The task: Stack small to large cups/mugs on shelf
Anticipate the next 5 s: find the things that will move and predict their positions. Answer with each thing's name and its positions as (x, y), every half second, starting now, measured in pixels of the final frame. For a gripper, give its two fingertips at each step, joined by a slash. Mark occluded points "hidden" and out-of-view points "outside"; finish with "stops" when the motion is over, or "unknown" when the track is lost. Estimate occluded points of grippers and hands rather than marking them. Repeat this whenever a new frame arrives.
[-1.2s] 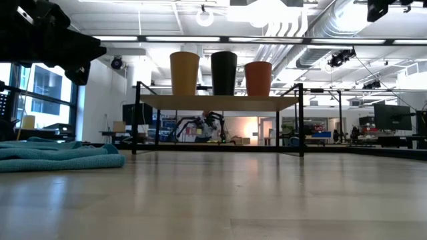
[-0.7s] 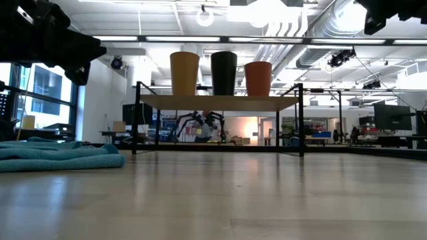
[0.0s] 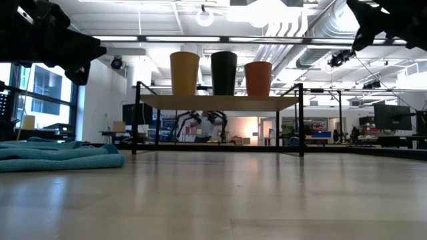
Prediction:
robot's right gripper: outside outside (348, 19)/(338, 30) (344, 50)/(335, 59) (344, 51)/(334, 58) (341, 54)/(332, 61) stops

